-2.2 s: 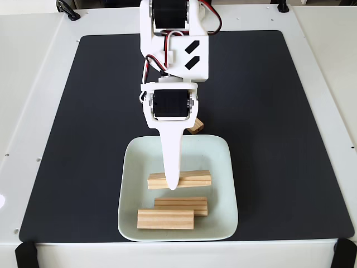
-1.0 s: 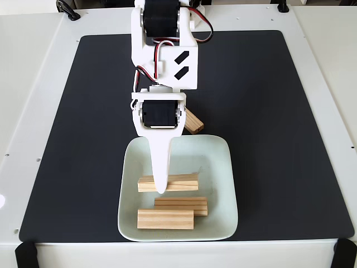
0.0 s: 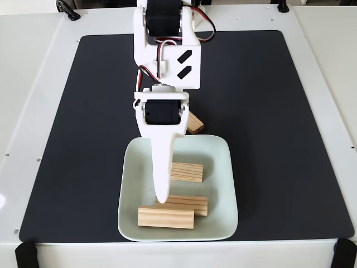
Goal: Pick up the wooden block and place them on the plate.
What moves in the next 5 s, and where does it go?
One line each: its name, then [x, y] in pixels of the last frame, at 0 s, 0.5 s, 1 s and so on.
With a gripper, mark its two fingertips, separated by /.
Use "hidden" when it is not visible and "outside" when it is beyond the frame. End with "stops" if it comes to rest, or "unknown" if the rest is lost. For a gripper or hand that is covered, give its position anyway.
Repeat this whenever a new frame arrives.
gripper: [165, 185]/[160, 208] [188, 128]/[193, 149] [183, 80]/[183, 102] [182, 78]/[182, 79] [186, 78]/[186, 78] [182, 103]/[182, 103] [177, 107]/[169, 114] [188, 98]/[167, 119] [189, 99]/[166, 118] [187, 105]/[163, 124] [190, 110]/[166, 128]

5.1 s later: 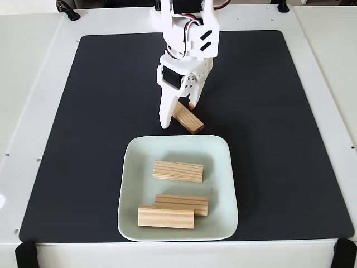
wooden block: [185, 117] [185, 117] [186, 116] [199, 105] [211, 66] [169, 109] [167, 158] [171, 167] [174, 174] [173, 173] [170, 178]
gripper: [190, 111]/[166, 130] [192, 115]/[168, 134] [195, 116]/[182, 126] [196, 115]/[189, 120] [209, 69]/[208, 73] [166, 117]/[167, 118] [166, 161]/[167, 166] [169, 172]/[170, 178] [174, 174]/[174, 180] [174, 174]/[174, 180] [171, 173]/[169, 202]

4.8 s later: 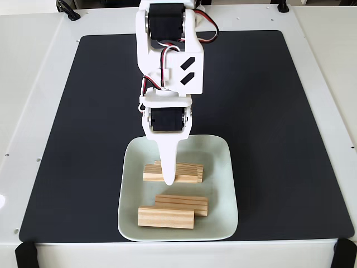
wooden block: [170, 173] [170, 184] stops
gripper: [171, 174]/[171, 182] [172, 173]/[171, 202] [176, 167]/[176, 167] [174, 136]/[174, 136] outside outside [172, 58]/[172, 58] [173, 61]/[173, 61] stops

